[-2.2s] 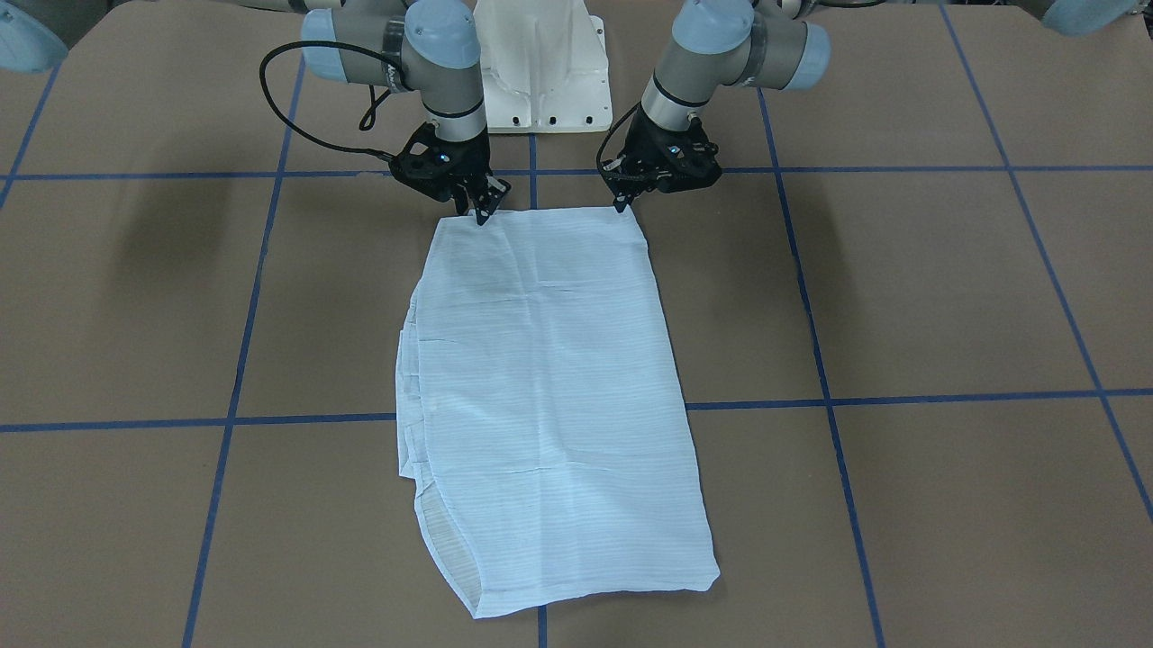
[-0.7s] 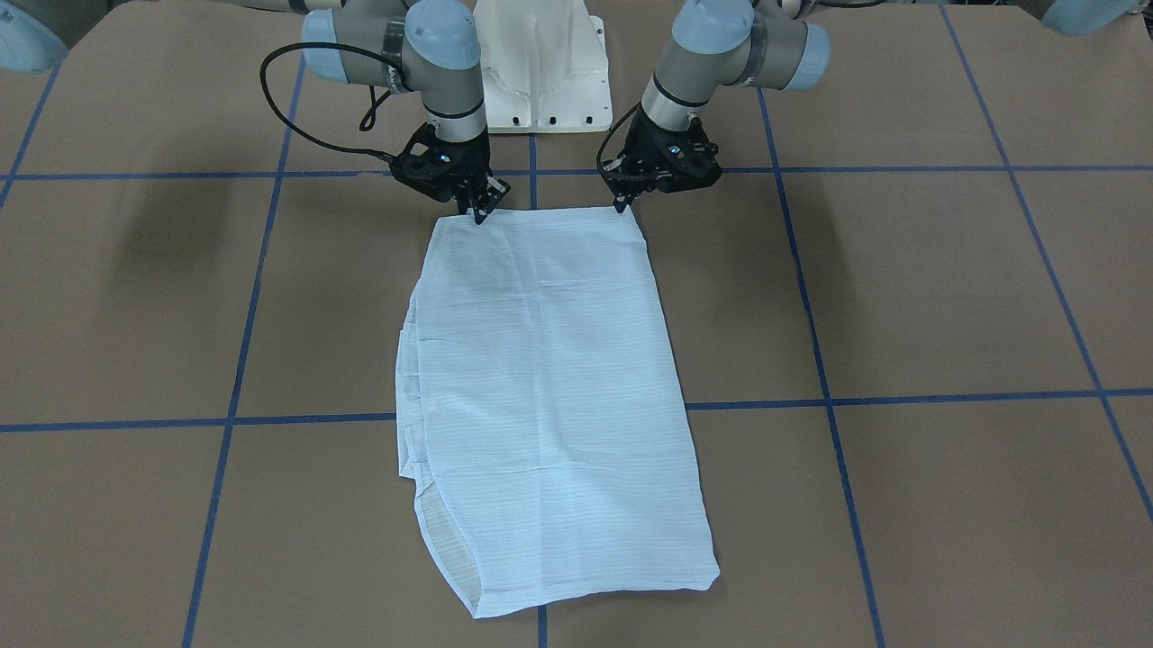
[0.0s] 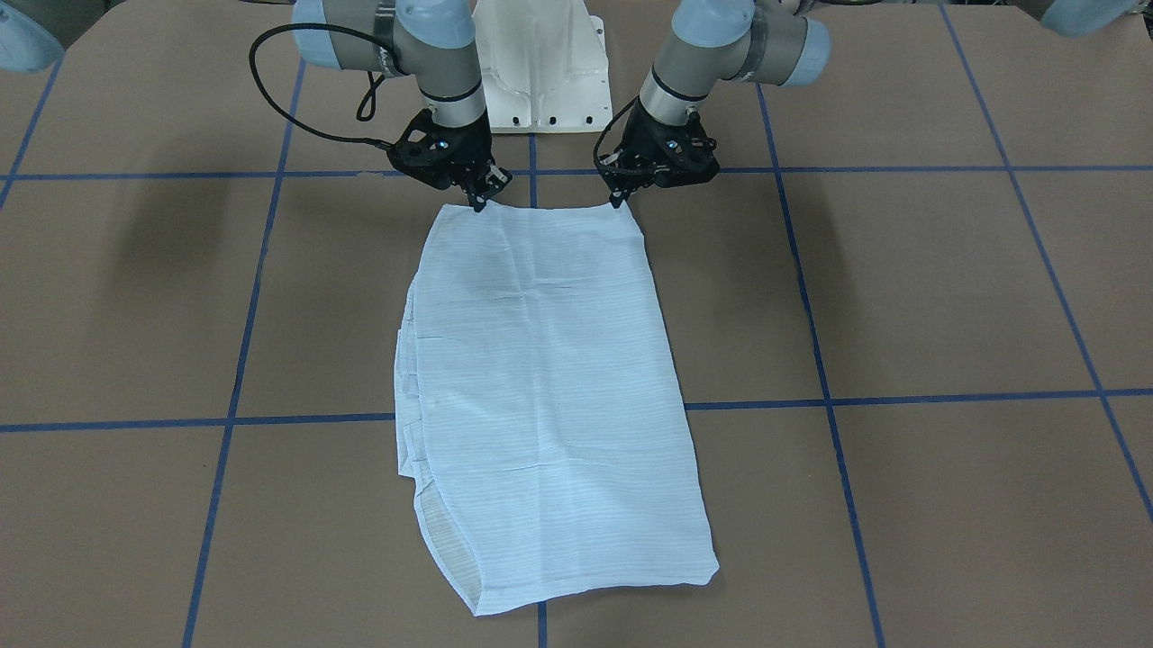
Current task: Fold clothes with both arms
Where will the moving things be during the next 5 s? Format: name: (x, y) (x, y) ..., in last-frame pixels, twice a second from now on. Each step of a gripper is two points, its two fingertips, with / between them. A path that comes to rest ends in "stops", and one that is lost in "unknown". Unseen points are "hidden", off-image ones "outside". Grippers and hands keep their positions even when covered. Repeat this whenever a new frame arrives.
light blue garment: (548, 405) (541, 368) (534, 331) (532, 272) (534, 228) (537, 254) (540, 280) (543, 288) (545, 296) stops
robot's left gripper: (615, 206)/(614, 206) (605, 180)/(605, 180) (597, 129)/(597, 129) (586, 53)/(586, 52) (585, 16)/(585, 16) (604, 84)/(603, 84) (622, 160)/(621, 160) (637, 232)/(637, 232) (646, 264)/(646, 264) (644, 294)/(643, 294) (651, 303)/(651, 303)
robot's right gripper: (479, 210)/(479, 209) (468, 190)/(467, 190) (457, 144)/(457, 144) (464, 78)/(464, 78) (459, 63)/(459, 62) (459, 127)/(458, 127) (459, 185)/(459, 185) (482, 244)/(481, 244) (494, 311)/(494, 311) (491, 329)/(491, 329) (499, 339)/(499, 339)

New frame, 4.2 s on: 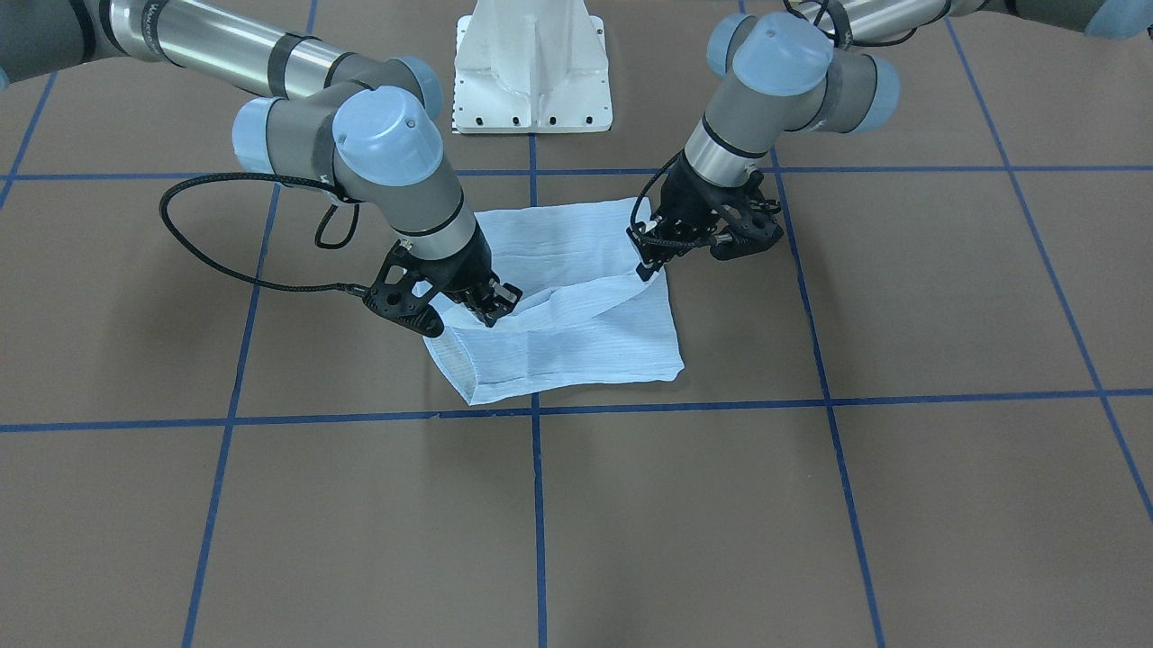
robot's left gripper: (643, 277)/(643, 277) (647, 299)/(647, 299) (653, 304)/(653, 304) (676, 306)/(650, 314) (710, 306)/(660, 321) (800, 309)/(744, 316) (1012, 312)/(943, 308) outside/(1139, 275) outside outside outside
robot's right gripper: (492, 321)/(491, 321) (496, 332)/(496, 332) (499, 341)/(499, 341) (515, 357)/(480, 341) (500, 367)/(438, 347) (326, 377)/(248, 370) (81, 366)/outside outside outside outside outside

